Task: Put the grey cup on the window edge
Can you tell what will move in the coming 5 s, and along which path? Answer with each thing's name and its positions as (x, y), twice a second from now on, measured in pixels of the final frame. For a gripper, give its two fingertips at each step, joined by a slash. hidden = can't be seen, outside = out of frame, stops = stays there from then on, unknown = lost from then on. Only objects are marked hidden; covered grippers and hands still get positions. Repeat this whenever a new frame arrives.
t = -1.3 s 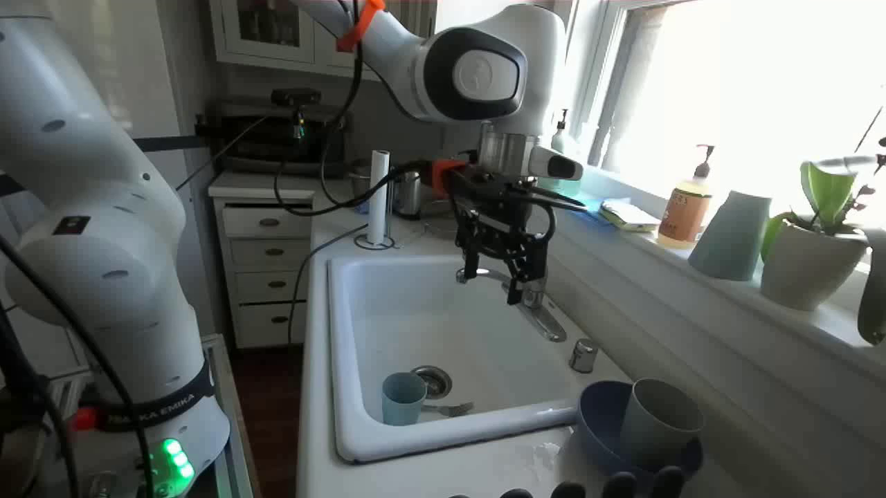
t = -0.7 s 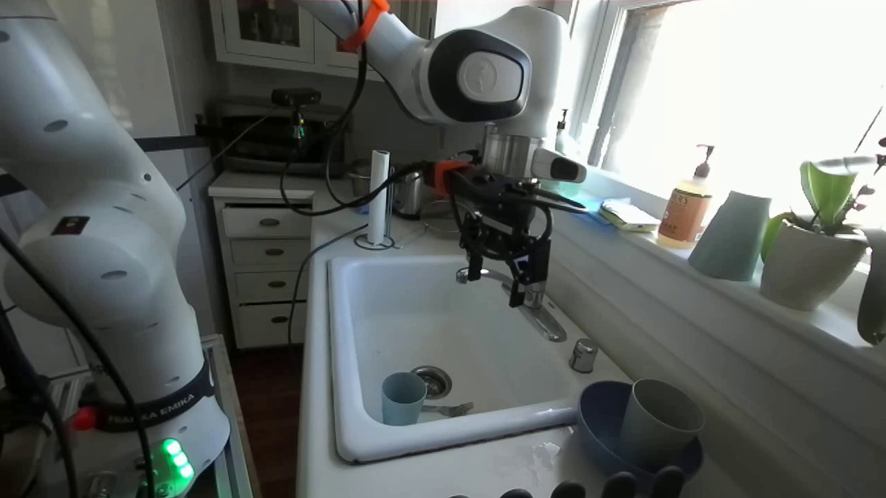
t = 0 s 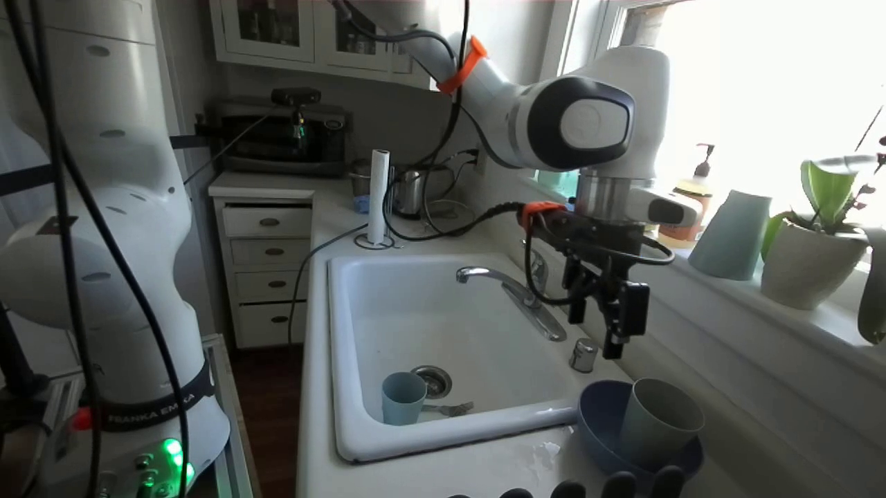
grey cup: (659, 422) (659, 422) (659, 422) (657, 421) (650, 419) (642, 414) (638, 386) (625, 363) (600, 359) (582, 373) (550, 402)
gripper: (612, 358)/(578, 326) (667, 404)/(634, 364) (694, 432)/(662, 387) (677, 456)/(653, 408) (648, 445)/(640, 420) (651, 423)/(650, 420) (664, 398)/(663, 396) (652, 352)/(650, 350) (624, 342)/(621, 340) (621, 347)/(618, 346) (573, 380)/(570, 379)

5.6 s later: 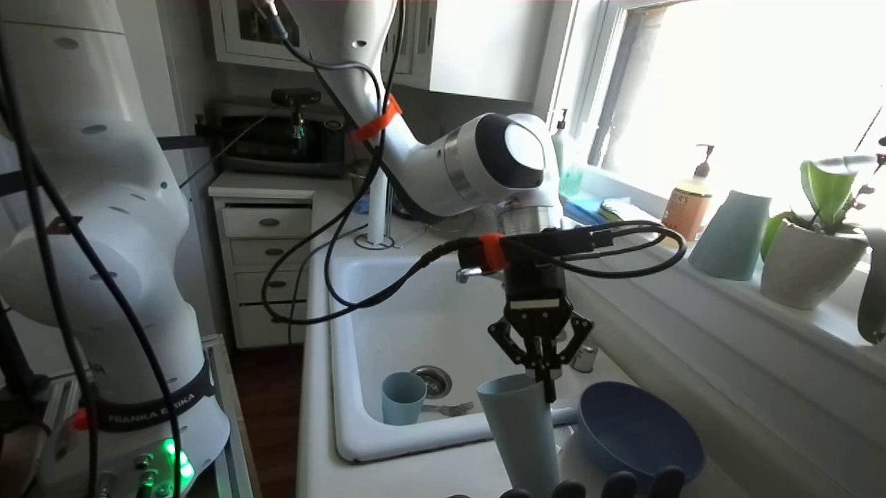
grey cup: (522, 433) (514, 434) (514, 441) (520, 454) (522, 463) stops
gripper: (551, 400)/(548, 400) (531, 402)/(528, 402) (526, 394)/(523, 394) (530, 405)/(497, 413) (534, 411)/(490, 420) (546, 422)/(488, 412) (575, 445)/(524, 410) (562, 457)/(536, 409) (563, 473)/(549, 424) (547, 489)/(535, 439) outside/(529, 456)

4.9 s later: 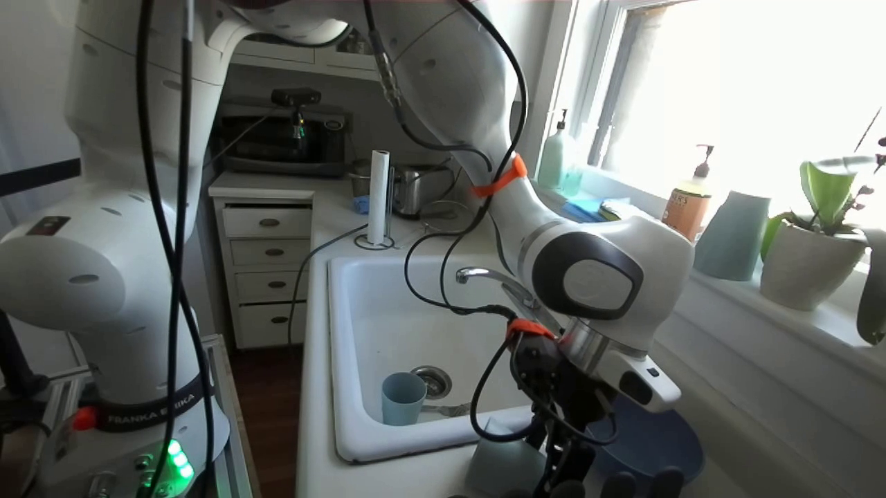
grey cup: (521, 465) (516, 455) (531, 406) (568, 321) (575, 279) (591, 257) (630, 207) (661, 177) (689, 156) (726, 134) (741, 119)
gripper: outside/(530, 452) (538, 494)/(529, 455) (552, 430)/(534, 399) (604, 324)/(571, 307) (611, 264)/(575, 253) (621, 255)/(584, 246) (667, 193)/(629, 188) (701, 133)/(660, 131) (706, 132)/(666, 129) (760, 119)/(714, 117) (772, 103)/(725, 102)

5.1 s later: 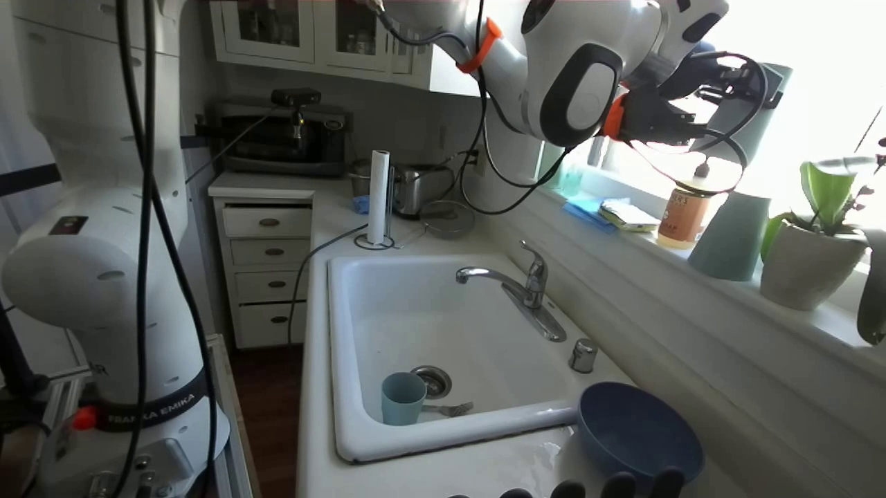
grey cup: (742, 116) (764, 121) (772, 136) (767, 142) (774, 146) (765, 152) (758, 159) (750, 163) (753, 173) (720, 228) (720, 228)
gripper: (772, 101)/(725, 101) (794, 107)/(745, 107) (799, 123)/(750, 122) (797, 126)/(749, 124) (804, 135)/(755, 133) (796, 141)/(748, 138) (791, 145)/(744, 142) (775, 145)/(729, 142) (791, 151)/(742, 148) (794, 152)/(732, 148) (800, 147)/(737, 145)

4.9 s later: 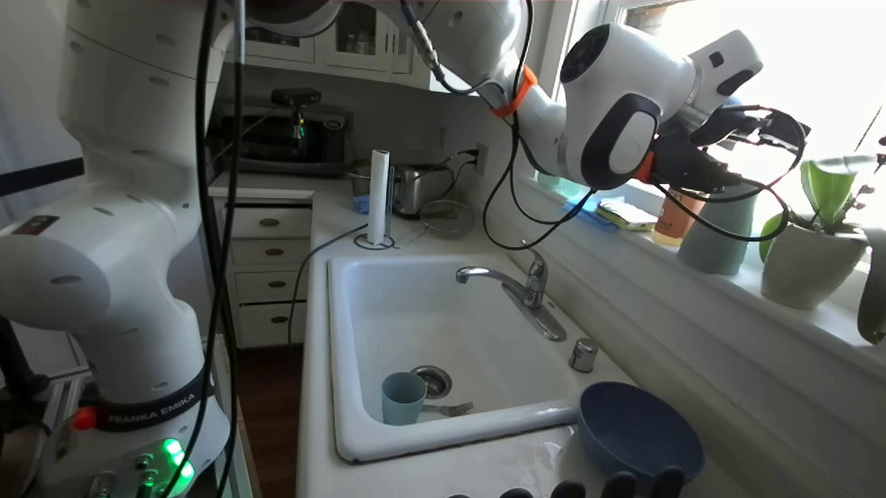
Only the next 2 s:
gripper: (796, 149)/(734, 146) (786, 135)/(723, 135) (812, 109)/(741, 117) (768, 106)/(704, 118) (758, 91)/(697, 105)

